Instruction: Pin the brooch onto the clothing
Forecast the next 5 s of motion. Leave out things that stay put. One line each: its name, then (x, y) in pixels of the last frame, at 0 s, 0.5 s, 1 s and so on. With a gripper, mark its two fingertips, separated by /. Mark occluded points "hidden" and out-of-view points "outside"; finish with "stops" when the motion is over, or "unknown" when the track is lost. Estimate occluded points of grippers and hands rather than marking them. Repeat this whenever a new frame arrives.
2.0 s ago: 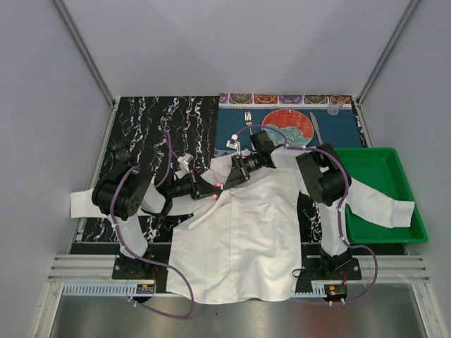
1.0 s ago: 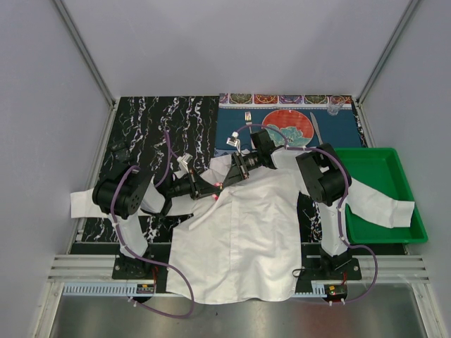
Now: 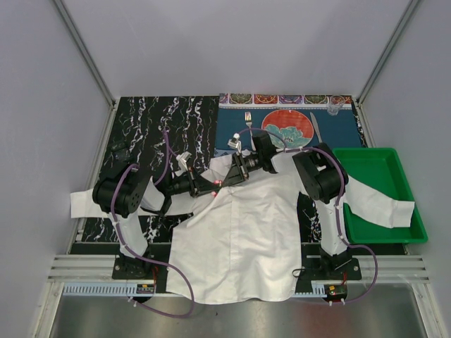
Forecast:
robot's left gripper: (219, 187)/(219, 187) (219, 185)/(219, 185) (218, 186)/(220, 183) (208, 179)/(212, 176) (174, 139)/(191, 154) (189, 169)/(202, 184) (207, 178)/(218, 190) (212, 182)/(223, 193) (215, 185)/(225, 196) (218, 184)/(225, 191) (219, 183)/(225, 188)

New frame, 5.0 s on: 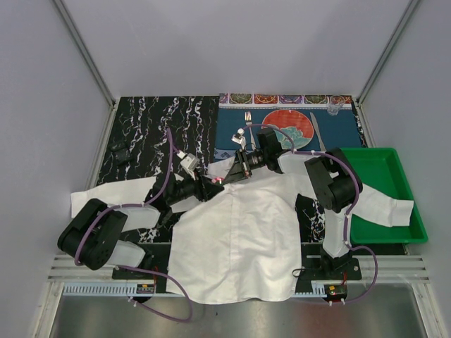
pink and green flower brooch: (218, 182) (218, 182) (218, 183) (218, 183) (219, 185) (218, 184) (217, 184) (216, 190) (215, 201) stops
robot's left gripper: (219, 183)/(224, 187) (219, 184)/(222, 186) (220, 185)/(222, 186) (219, 185)/(221, 186) (218, 186)/(220, 187) (218, 186)/(220, 187) (218, 186)/(219, 187) (216, 185)/(220, 189) (206, 184)/(211, 187) (204, 192)/(209, 193) (206, 201)/(211, 202)

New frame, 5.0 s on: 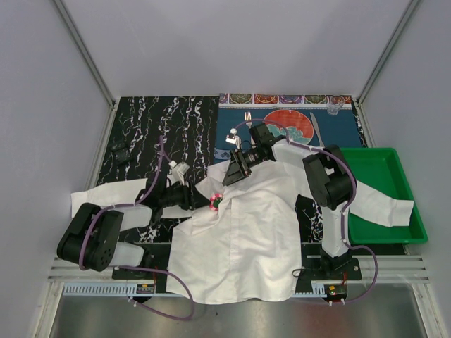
pink and green flower brooch: (216, 202) (216, 201) (218, 200) (217, 200) (217, 201) (217, 200) (217, 200) (218, 194) (217, 191) (216, 187) (215, 184)
robot's left gripper: (206, 201)/(211, 202) (212, 202)/(214, 202) (215, 200)/(216, 200) (215, 200)/(215, 200) (216, 199)/(216, 199) (216, 199)/(216, 199) (217, 198)/(217, 198) (209, 199)/(215, 199) (215, 193)/(220, 195) (216, 191)/(221, 192) (211, 182)/(216, 188)
robot's right gripper: (223, 184)/(226, 184) (224, 187)/(227, 186) (222, 190)/(225, 188) (221, 195)/(222, 193) (220, 196)/(221, 195) (221, 197)/(221, 196) (221, 197)/(221, 197) (223, 191)/(223, 191) (221, 191)/(221, 191) (220, 188)/(220, 188) (220, 185)/(220, 185)

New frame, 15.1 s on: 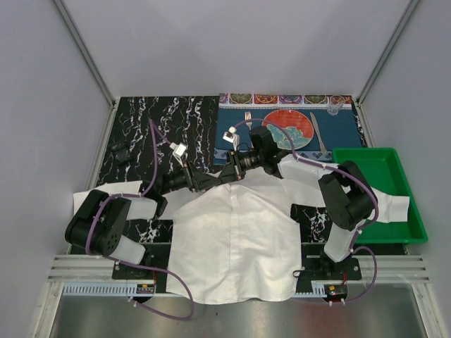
pink and green flower brooch: (211, 185) (207, 186) (208, 185) hidden hidden hidden (209, 206) stops
robot's left gripper: (218, 179)/(220, 180) (209, 175)/(211, 176) (209, 181)/(210, 181) (206, 175)/(206, 175) (211, 189)/(211, 189) (214, 205)/(215, 219) (195, 168)/(203, 184) (193, 181)/(202, 190) (192, 182)/(202, 188) (195, 182)/(204, 187) (203, 178)/(203, 178)
robot's right gripper: (216, 183)/(216, 183) (216, 184)/(216, 184) (216, 183)/(216, 183) (226, 172)/(229, 171) (234, 173)/(239, 174) (239, 177)/(245, 177) (254, 167)/(260, 163) (261, 170)/(267, 166) (259, 166)/(266, 159) (261, 164)/(264, 162) (264, 161)/(264, 161)

